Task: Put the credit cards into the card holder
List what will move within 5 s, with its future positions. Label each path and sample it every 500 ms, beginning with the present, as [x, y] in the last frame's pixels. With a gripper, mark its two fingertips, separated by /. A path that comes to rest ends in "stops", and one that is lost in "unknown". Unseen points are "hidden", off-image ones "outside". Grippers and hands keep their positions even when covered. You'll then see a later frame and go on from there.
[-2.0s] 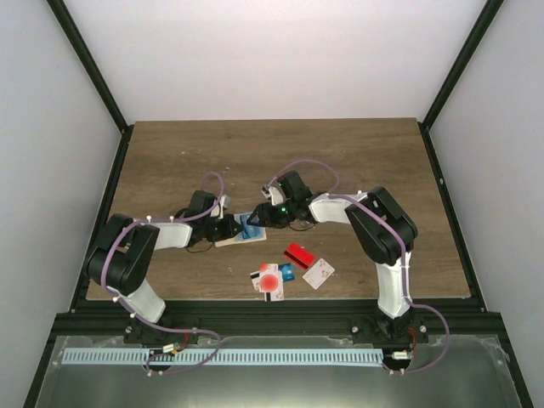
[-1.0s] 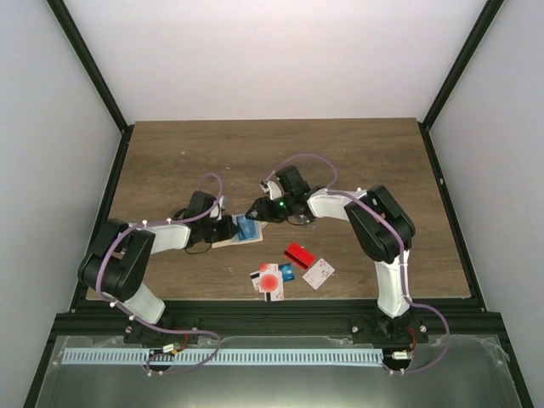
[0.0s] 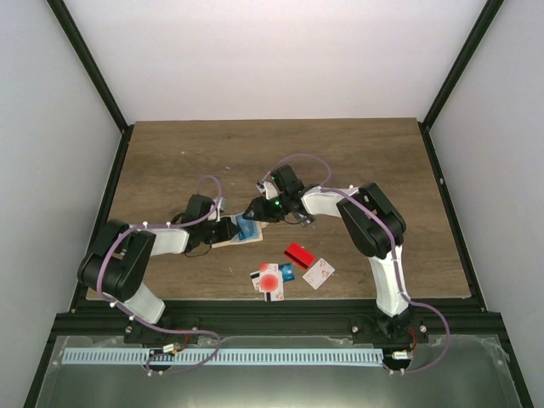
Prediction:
blue patterned card: [246, 227] [245, 226] [245, 226] [244, 226] [241, 228] [236, 230] hidden [222, 235] hidden hidden [220, 235]
robot's left gripper: [238, 230]/[238, 230] [238, 230]/[238, 230] [238, 230]/[238, 230] [238, 230]/[238, 230] [236, 231]/[236, 231] [228, 233]/[228, 233] [217, 226]/[219, 226] [210, 226]/[214, 225] [245, 241]/[249, 241] [263, 267]/[266, 268] [265, 267]/[269, 268]
robot's right gripper: [243, 218]/[253, 219] [243, 221]/[250, 221] [242, 220]/[250, 219] [240, 220]/[249, 218] [237, 221]/[245, 219] [234, 222]/[242, 220] [220, 225]/[228, 223] [206, 230]/[215, 228] [247, 243]/[260, 240] [276, 294]/[289, 295] [276, 306]/[288, 309]

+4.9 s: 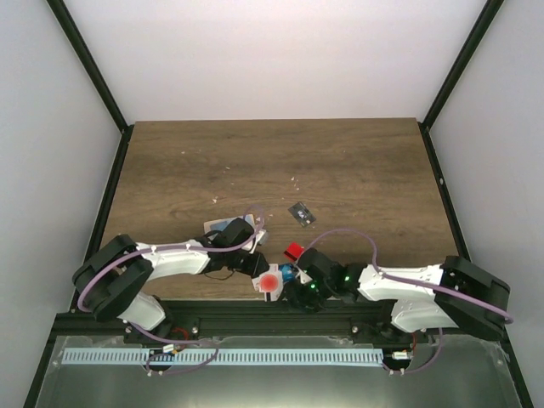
white card with black stripe: [274, 286] [274, 289] [274, 287] [287, 279] [290, 254] [275, 241] [270, 241] [258, 230] [239, 228] [234, 237] [237, 239]
robot's left gripper: [265, 267]/[269, 268] [269, 268]/[273, 270] [269, 269]/[273, 271] [268, 265]/[272, 266] [258, 237]/[267, 239] [256, 238]/[261, 241] [262, 242]/[263, 244] [261, 237]/[261, 237] [234, 230]/[235, 230] [226, 237]/[227, 236] [231, 241]/[231, 241]
robot's right gripper: [276, 306]/[288, 309] [273, 303]/[285, 307] [275, 303]/[277, 304] [284, 295]/[284, 295] [298, 261]/[298, 261] [277, 256]/[277, 256] [275, 257]/[275, 257] [271, 251]/[273, 247] [266, 233]/[279, 232] [256, 221]/[269, 220] [248, 215]/[260, 214]

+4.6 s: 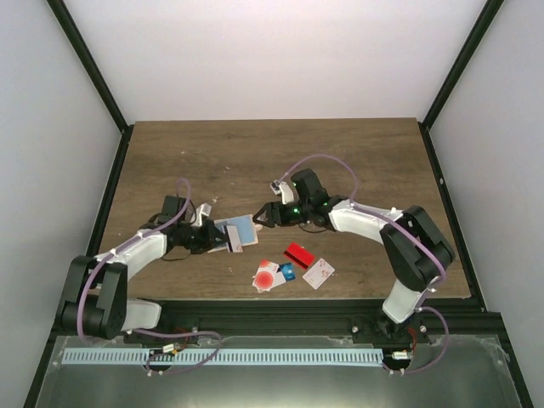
white card with black stripe: [233, 239] [238, 240] [240, 236] [238, 234] [237, 230] [240, 225] [244, 224] [241, 228] stops
robot's left gripper: [228, 239]/[228, 239] [232, 240]/[232, 239] [234, 236]/[234, 236] [231, 233]/[231, 233] [232, 231]/[232, 231] [235, 226]/[235, 226] [238, 225]/[238, 225] [232, 229]/[240, 223] [230, 230]/[234, 228] [233, 230]/[233, 230] [234, 228]/[234, 228]
robot's right gripper: [254, 219]/[266, 218] [247, 216]/[259, 216] [241, 214]/[251, 213] [244, 214]/[255, 214] [244, 217]/[254, 216] [245, 220]/[255, 219] [245, 220]/[255, 219] [246, 224]/[256, 223] [245, 219]/[255, 218] [242, 218]/[252, 218] [245, 221]/[249, 221]

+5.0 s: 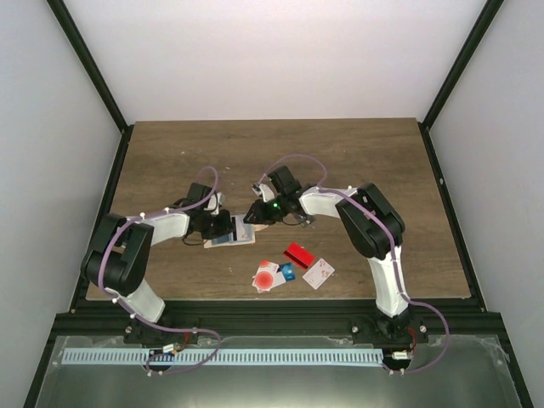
robot's left gripper: [234, 228]/[234, 228] [233, 228]/[233, 228] [225, 230]/[226, 230] [227, 229]/[228, 228] [228, 225]/[234, 223] [237, 219]/[249, 217] [239, 220]/[253, 220] [237, 219]/[248, 221] [238, 220]/[245, 221] stops
robot's right gripper: [245, 221]/[249, 221] [245, 223]/[245, 223] [241, 222]/[241, 222] [233, 225]/[234, 225] [241, 222]/[246, 222] [252, 216]/[257, 216] [264, 211]/[269, 212] stops

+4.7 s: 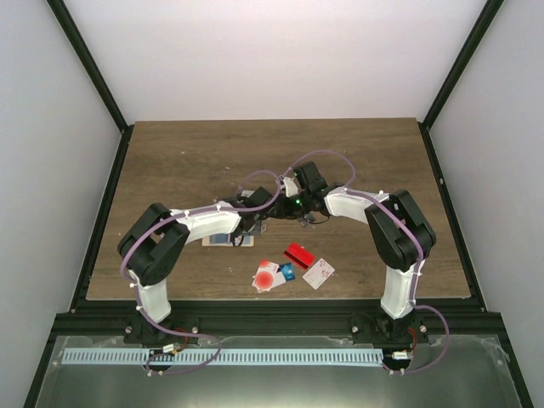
blue patterned card: [218, 231] [220, 231] [222, 230] [222, 233] [222, 235] [223, 238] [223, 241] hidden hidden hidden hidden
white card with black stripe: [236, 230] [236, 230] [236, 230] [233, 231] [231, 232] [229, 234] [227, 236] stops
robot's left gripper: [240, 223]/[244, 224] [242, 216]/[243, 216] [236, 218]/[236, 218] [231, 217]/[232, 217] [225, 225]/[225, 225] [222, 228]/[222, 228] [217, 232]/[218, 232] [213, 236]/[216, 235] [204, 237]/[214, 233] [215, 235]/[222, 232] [216, 237]/[223, 236]
robot's right gripper: [265, 213]/[270, 213] [263, 213]/[268, 214] [252, 221]/[257, 221] [244, 233]/[248, 233] [244, 229]/[248, 229] [243, 229]/[248, 229] [248, 235]/[254, 234] [233, 249]/[241, 244] [232, 247]/[240, 243] [230, 242]/[238, 239] [249, 218]/[258, 216]

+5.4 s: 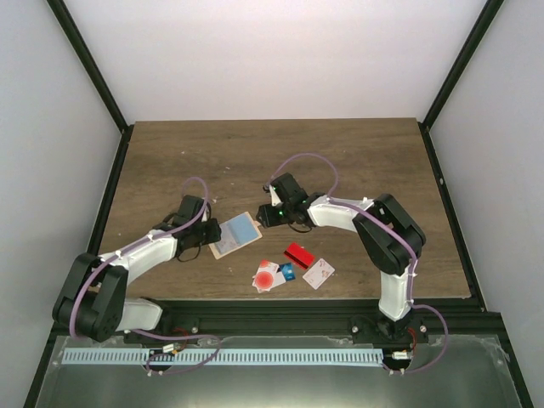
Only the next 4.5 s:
white card with red circles: [265, 275] [265, 275] [265, 275] [265, 275] [266, 276] [271, 283] [277, 289] [277, 290] [278, 290] [282, 271]
white card with black stripe: [269, 279] [269, 279] [269, 279] [269, 279] [269, 279] [272, 282] [276, 286] stops
robot's left gripper: [214, 232]/[220, 230] [215, 229]/[222, 227] [223, 227]/[230, 227] [244, 234]/[251, 235] [257, 264]/[270, 268] [266, 274]/[280, 279] [269, 284]/[282, 289] [269, 284]/[282, 289] [270, 284]/[282, 289] [260, 272]/[274, 277]
robot's right gripper: [257, 218]/[269, 215] [262, 216]/[270, 214] [267, 225]/[268, 225] [269, 232]/[283, 232] [281, 267]/[296, 268] [286, 273]/[301, 277] [281, 296]/[295, 300] [280, 300]/[290, 304] [280, 299]/[284, 301] [284, 289]/[284, 289]

